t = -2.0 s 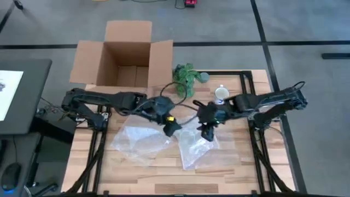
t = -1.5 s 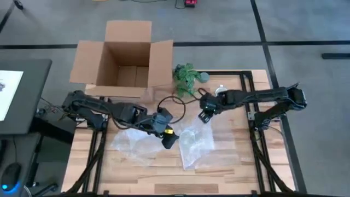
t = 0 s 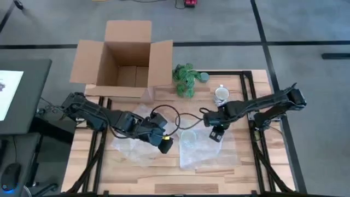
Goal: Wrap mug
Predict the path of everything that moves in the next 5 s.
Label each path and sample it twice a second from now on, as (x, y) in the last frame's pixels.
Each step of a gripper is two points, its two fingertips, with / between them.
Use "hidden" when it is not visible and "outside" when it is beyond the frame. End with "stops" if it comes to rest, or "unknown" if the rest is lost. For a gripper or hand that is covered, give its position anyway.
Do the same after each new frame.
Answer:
clear bubble wrap sheet: (205, 146) (205, 146) (204, 146) (204, 147) (205, 147) (206, 148) (206, 148) (205, 148) (204, 150) (204, 152) (204, 154)
left gripper: (163, 142)/(159, 140) (172, 143)/(168, 141) (176, 154)/(172, 150) (178, 156)/(175, 153) (178, 156)/(175, 152) (178, 155)/(174, 150) (180, 153)/(177, 148) (175, 156)/(173, 153) (169, 153)/(166, 149) (163, 151)/(160, 146) (159, 149)/(155, 144)
right gripper: (218, 135)/(215, 133) (217, 136)/(214, 134) (213, 136)/(210, 133) (216, 133)/(212, 130) (219, 131)/(214, 129) (222, 133)/(217, 131) (222, 135)/(217, 133) (220, 135)/(217, 133) (220, 138)/(217, 136) (220, 141)/(217, 140) (217, 143)/(215, 142)

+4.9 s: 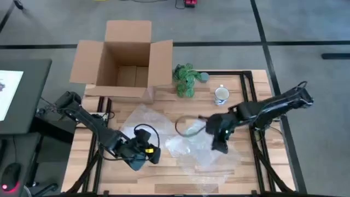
right gripper: (220, 143)/(218, 142) (204, 141)/(202, 139) (195, 139)/(192, 137) (192, 138)/(189, 137) stops

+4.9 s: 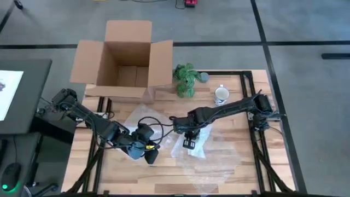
right gripper: (192, 136)/(190, 135) (194, 138)/(191, 137) (195, 137)/(192, 136) (195, 136)/(193, 135) (195, 136)/(193, 135) (195, 135)/(193, 134) (211, 130)/(209, 128) (209, 134)/(206, 132) (201, 139)/(198, 137) (197, 140)/(195, 138) (195, 135)/(193, 134)

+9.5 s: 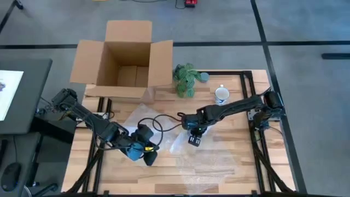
left gripper: (156, 148)/(153, 143) (157, 147)/(154, 142) (157, 146)/(155, 141) (158, 144)/(155, 140) (159, 141)/(156, 136) (160, 138)/(157, 134) (161, 138)/(158, 133) (162, 137)/(159, 132) (162, 137)/(159, 132) (161, 138)/(158, 134) (160, 140)/(157, 136)
right gripper: (195, 135)/(193, 134) (199, 135)/(197, 133) (204, 134)/(201, 132) (208, 134)/(205, 130) (205, 135)/(203, 131) (202, 135)/(200, 131) (198, 135)/(197, 132) (196, 137)/(194, 135) (195, 137)/(193, 136) stops

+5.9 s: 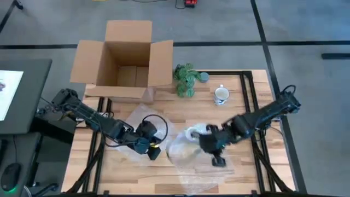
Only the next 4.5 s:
clear bubble wrap sheet: (201, 155) (201, 155) (200, 155) (200, 155) (198, 155) (195, 149) (194, 140) (195, 138) (195, 136) (197, 136)
left gripper: (157, 145)/(154, 141) (153, 156)/(149, 151) (160, 164)/(157, 159) (166, 170)/(163, 165) (168, 170)/(165, 165) (167, 169)/(164, 164) (168, 168)/(165, 163) (172, 160)/(169, 155) (176, 152)/(172, 147) (178, 143)/(174, 139)
right gripper: (213, 152)/(209, 150) (225, 178)/(221, 175) (222, 180)/(219, 177) (220, 181)/(218, 178) (219, 176)/(217, 174) (212, 161)/(210, 158) (204, 141)/(202, 139) (203, 137)/(201, 135) (203, 132)/(201, 131) (206, 128)/(203, 127)

